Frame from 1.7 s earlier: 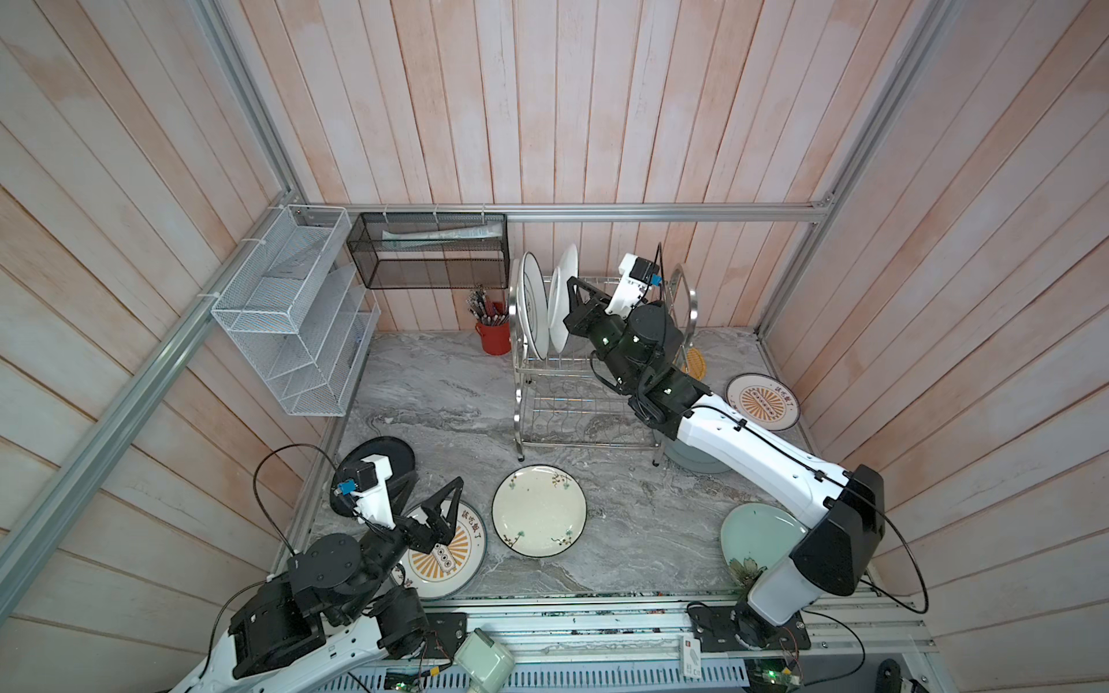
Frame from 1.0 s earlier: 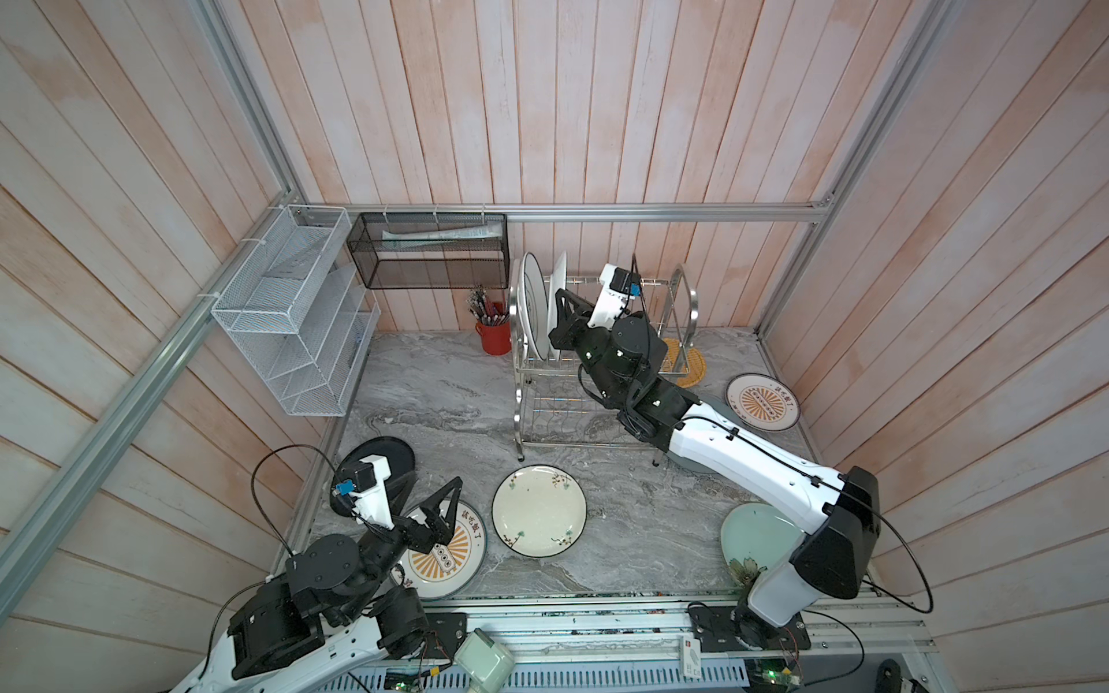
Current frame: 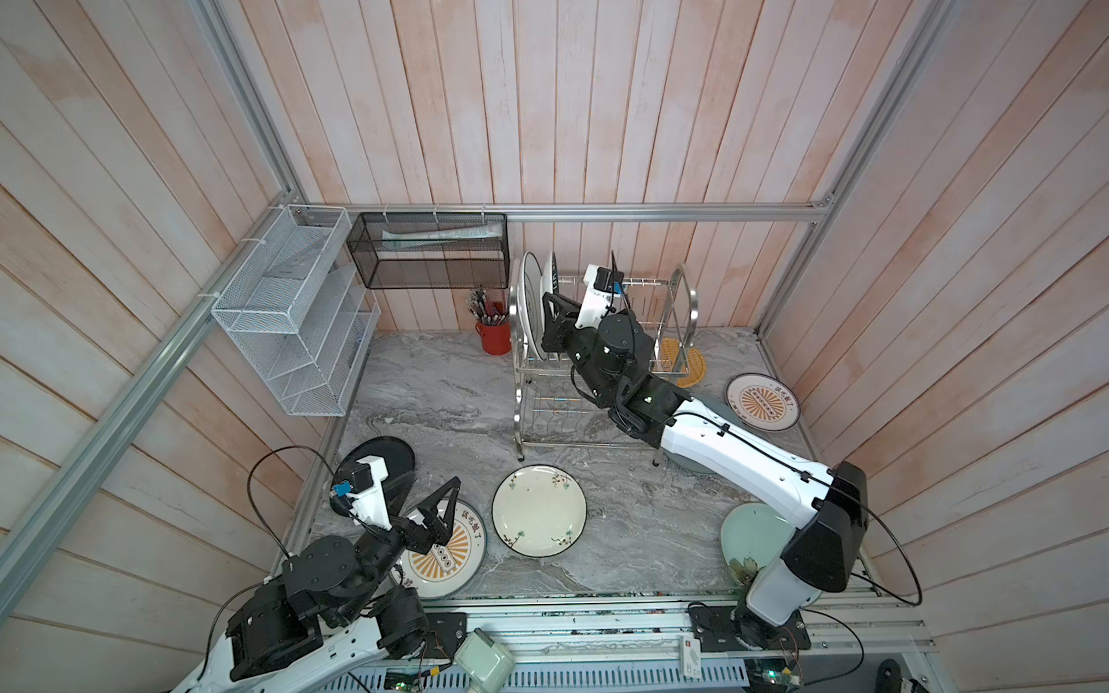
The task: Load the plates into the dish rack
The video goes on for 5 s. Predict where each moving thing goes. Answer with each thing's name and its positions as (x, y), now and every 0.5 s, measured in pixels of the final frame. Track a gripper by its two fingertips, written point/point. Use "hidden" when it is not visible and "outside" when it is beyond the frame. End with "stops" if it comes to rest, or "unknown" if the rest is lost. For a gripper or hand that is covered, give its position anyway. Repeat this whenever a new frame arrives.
white plate with orange sunburst: (440, 547) (440, 547) (440, 547) (440, 547) (440, 547) (440, 547) (440, 547) (440, 547) (441, 543) (444, 527) (446, 507)
robot's left gripper: (416, 473)/(459, 481) (416, 473)/(459, 481) (415, 473)/(458, 480) (410, 475)/(454, 479) (429, 479)/(478, 480) (438, 490)/(483, 474) (402, 524)/(428, 482) (416, 533)/(442, 493) (447, 510)/(470, 475) (460, 476)/(476, 441) (451, 449)/(472, 418)
robot's right gripper: (543, 295)/(553, 296) (538, 296)/(553, 298) (533, 297)/(553, 299) (549, 300)/(581, 301) (602, 384)/(639, 371) (591, 457)/(623, 437) (582, 478)/(613, 457) (574, 486)/(604, 463) stops

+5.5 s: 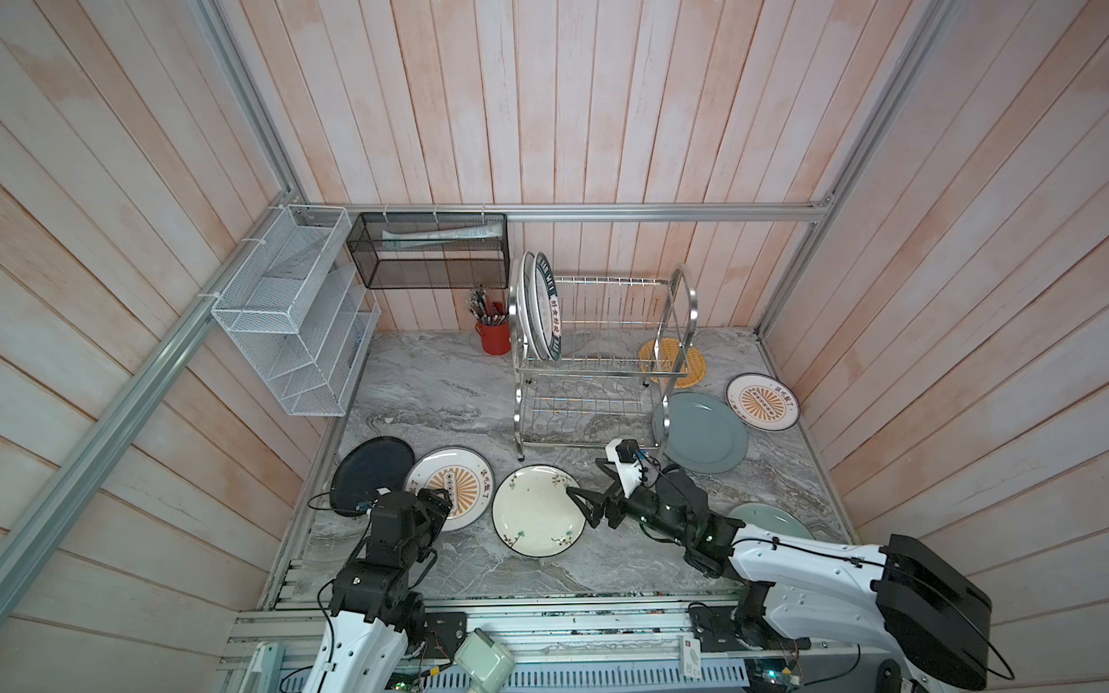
white plate with orange sunburst: (449, 489) (447, 492) (446, 497) (446, 499) (450, 490) (452, 485) (452, 483) (448, 470) (441, 447) (439, 428) (470, 432)
robot's left gripper: (431, 522)/(446, 492) (434, 529)/(448, 497) (424, 542)/(436, 508) (436, 544)/(445, 519) (442, 530)/(444, 520) (442, 533)/(444, 519) (442, 522)/(445, 509) (443, 509)/(444, 507) (421, 485)/(422, 483) (413, 458)/(414, 456) (446, 462)/(447, 460)
robot's right gripper: (568, 490)/(595, 462) (568, 491)/(595, 463) (565, 496)/(591, 466) (563, 499)/(587, 468) (563, 500)/(588, 469) (562, 500)/(587, 469) (560, 501)/(585, 470) (558, 505)/(581, 472) (559, 507)/(583, 472) (560, 511)/(585, 470) (514, 506)/(539, 454)

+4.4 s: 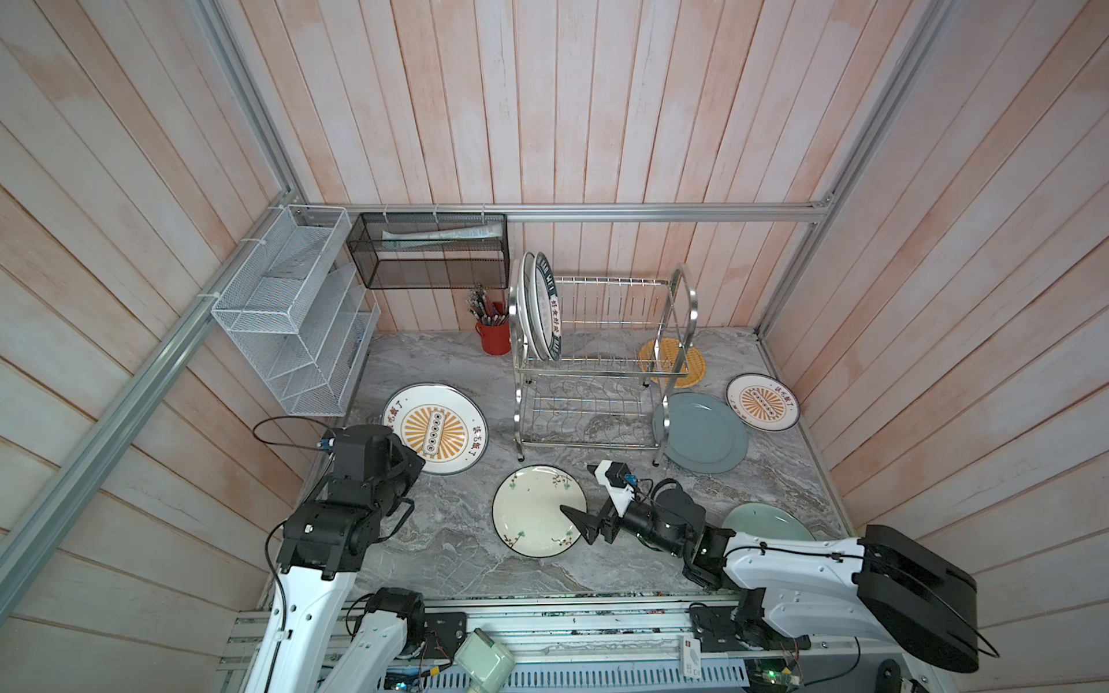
white plate with orange sunburst: (435, 428) (466, 432) (489, 437) (483, 446) (483, 452) (497, 404) (601, 256) (579, 271) (573, 277) (576, 280) (573, 293)
robot's left gripper: (409, 458)/(411, 456) (439, 463)/(441, 461) (459, 459)/(460, 457) (453, 464)/(455, 462) (432, 472)/(462, 444) (402, 443)/(442, 429) (427, 464)/(469, 469) (428, 465)/(471, 473) stops
robot's right gripper: (561, 508)/(587, 469) (522, 508)/(547, 456) (492, 494)/(506, 457) (491, 475)/(496, 463) (491, 481)/(493, 476) (505, 444)/(509, 439) (585, 297)/(591, 295) (561, 285)/(566, 284) (558, 289)/(564, 288) (560, 293)/(565, 292) (559, 309)/(564, 308)

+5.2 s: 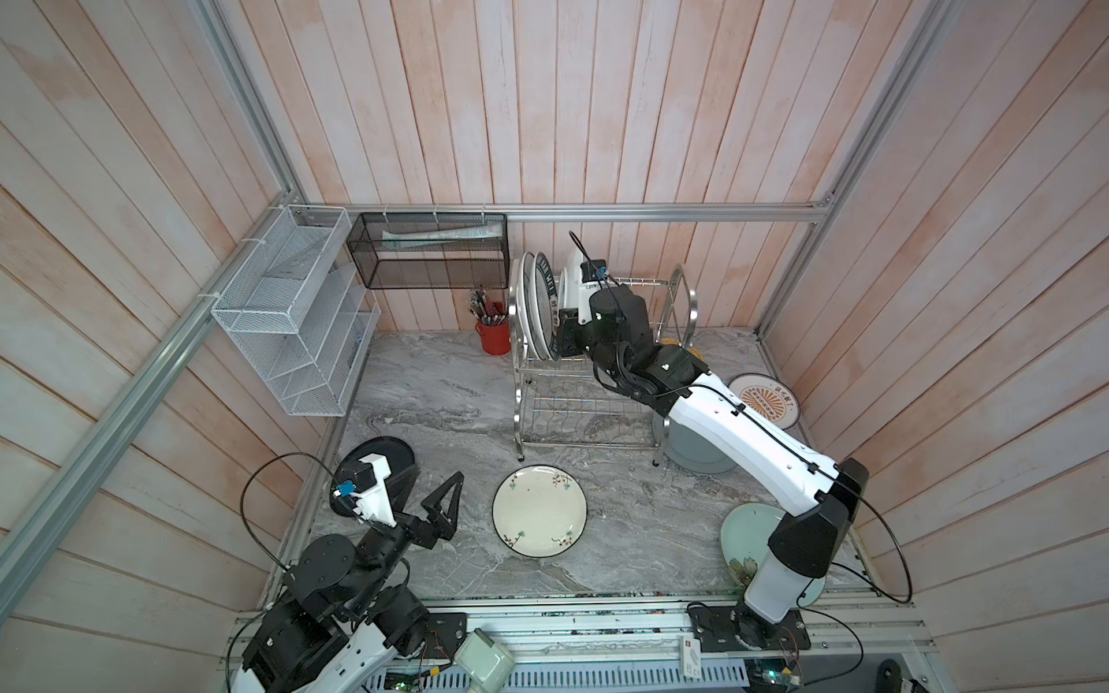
robot's left gripper: (419, 466)/(462, 475) (419, 466)/(462, 475) (419, 467)/(462, 475) (417, 466)/(460, 473) (417, 466)/(460, 473) (416, 466)/(460, 473) (415, 466)/(459, 472) (416, 466)/(460, 471) (413, 467)/(458, 470) (435, 476)/(477, 467) (404, 497)/(426, 460)
robot's right gripper: (559, 313)/(564, 312) (562, 312)/(567, 311) (558, 316)/(563, 315) (553, 318)/(571, 315) (547, 320)/(571, 317) (547, 318)/(575, 314) (548, 314)/(577, 311) (558, 316)/(588, 311) (588, 367)/(632, 351) (579, 465)/(610, 433) (562, 498)/(589, 460)

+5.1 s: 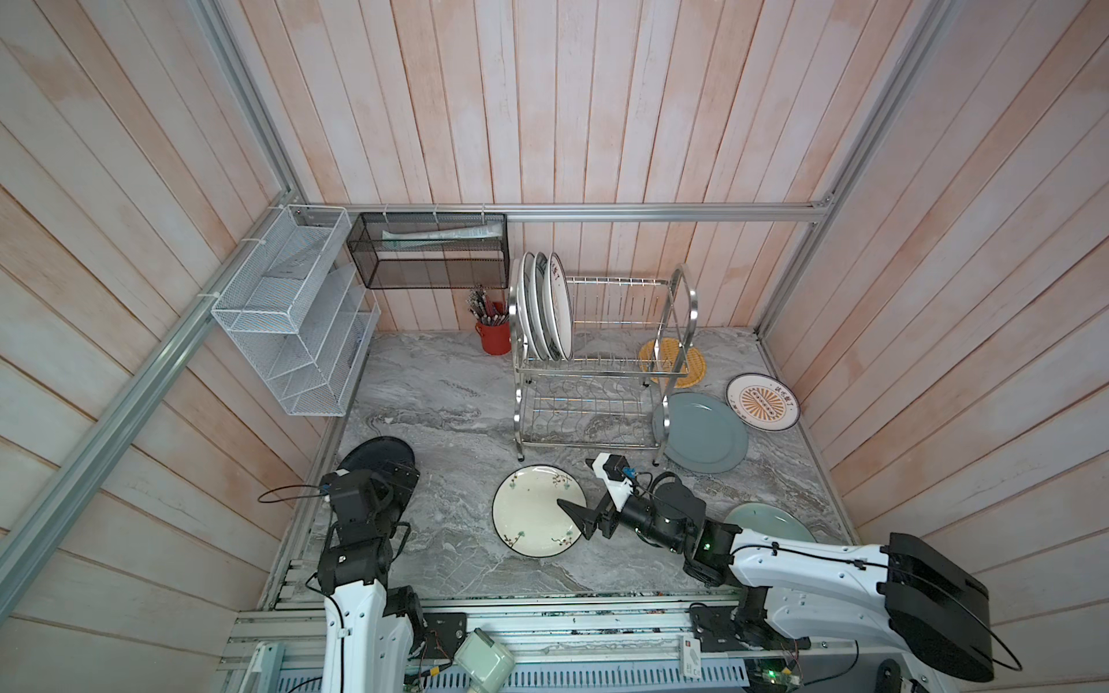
black plate with beige underside: (373, 475) (373, 475) (373, 475) (373, 474) (376, 470) (384, 463) (393, 453) (417, 448) (444, 445) (471, 442) (479, 442)
robot's left gripper: (392, 502)/(409, 462) (354, 521)/(357, 482) (354, 531)/(354, 500) (352, 516)/(351, 492) (355, 506)/(355, 503) (363, 502)/(363, 501) (367, 488)/(367, 487) (397, 479)/(397, 478) (420, 470)/(421, 469) (437, 463)/(437, 462) (439, 466)/(439, 464)
robot's right gripper: (559, 501)/(586, 463) (546, 521)/(570, 479) (538, 529)/(560, 484) (534, 533)/(556, 486) (534, 533)/(556, 486) (533, 534)/(556, 487) (533, 533)/(556, 486) (538, 529)/(562, 482) (541, 518)/(565, 472) (506, 494)/(517, 452) (493, 470)/(495, 445)

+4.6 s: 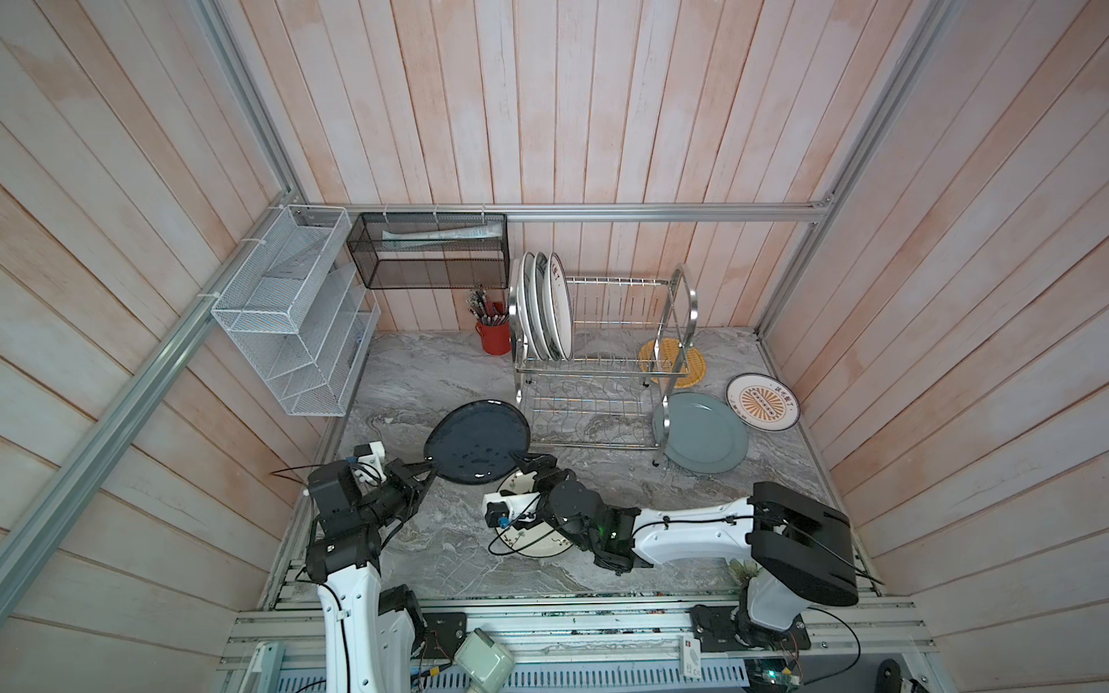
black plate with beige underside: (477, 442) (480, 442) (483, 443) (501, 433) (541, 407) (587, 324) (632, 241) (614, 261) (596, 282) (589, 293) (584, 301)
robot's left gripper: (438, 464)/(438, 463) (439, 466)/(439, 465) (438, 468)/(438, 466) (439, 453)/(443, 425) (448, 392)/(452, 378) (473, 408)/(491, 412) (445, 436)/(479, 444) stops
robot's right gripper: (502, 491)/(510, 453) (492, 464)/(493, 443) (492, 458)/(492, 453) (514, 447)/(515, 440) (548, 428)/(554, 421) (587, 387)/(595, 380) (614, 273)/(623, 272) (584, 295)/(593, 295) (576, 305)/(584, 305) (576, 309)/(584, 309) (577, 314)/(585, 314)

